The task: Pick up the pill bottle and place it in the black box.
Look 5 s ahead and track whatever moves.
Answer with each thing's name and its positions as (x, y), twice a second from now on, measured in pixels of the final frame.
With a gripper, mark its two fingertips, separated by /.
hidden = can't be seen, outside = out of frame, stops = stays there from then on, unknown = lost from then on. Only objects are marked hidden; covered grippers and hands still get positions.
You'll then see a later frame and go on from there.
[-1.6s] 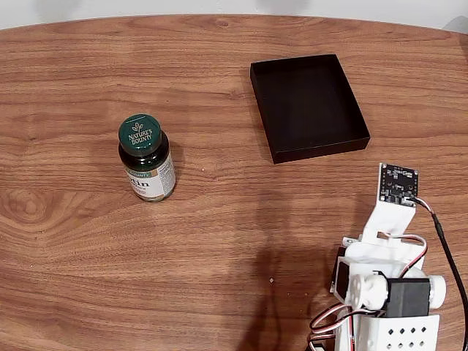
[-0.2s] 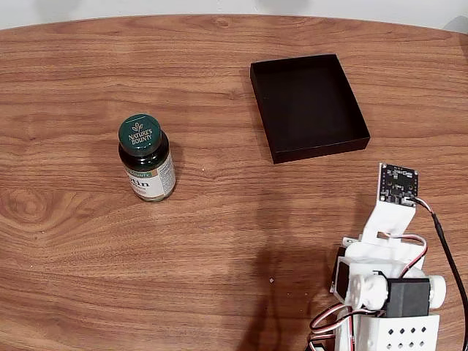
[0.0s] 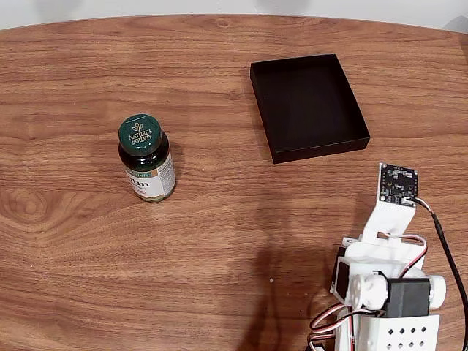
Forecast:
green-capped pill bottle: (147, 159) (147, 159) (147, 159) (147, 159) (147, 159) (147, 159) (147, 159) (147, 158) (144, 155) (128, 149) (166, 114)
gripper: (415, 63)/(414, 63) (415, 63)/(414, 63) (398, 62)/(398, 62) (363, 32)/(328, 36) (287, 34)/(224, 57) (269, 57)/(182, 94) (238, 49)/(142, 90) (198, 46)/(115, 84) (173, 65)/(106, 99) (168, 73)/(121, 97) (218, 48)/(165, 68)

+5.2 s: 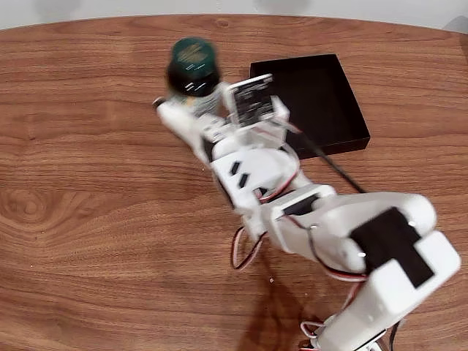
green-capped pill bottle: (196, 82) (295, 45) (327, 44) (333, 54) (325, 59) (318, 64) (310, 69) (309, 70) (308, 75) (309, 79) (309, 79)
shallow black box: (309, 108) (309, 108) (309, 108) (309, 108) (309, 108) (309, 108) (309, 108) (309, 110) (310, 115) (311, 119) (311, 119)
gripper: (280, 28)/(220, 38) (394, 41)/(337, 23) (407, 34)/(359, 15) (400, 38)/(358, 22) (388, 43)/(347, 31) (378, 45)/(337, 36) (373, 45)/(333, 38) (372, 42)/(326, 35) (369, 41)/(307, 33) (393, 12)/(319, 2) outside

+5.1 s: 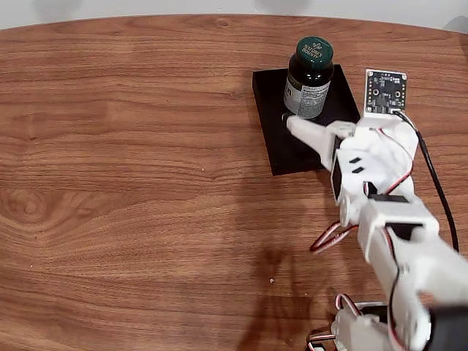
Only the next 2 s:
gripper: outside outside (412, 30)/(352, 32) (389, 57)/(364, 63) (392, 59)/(367, 62)

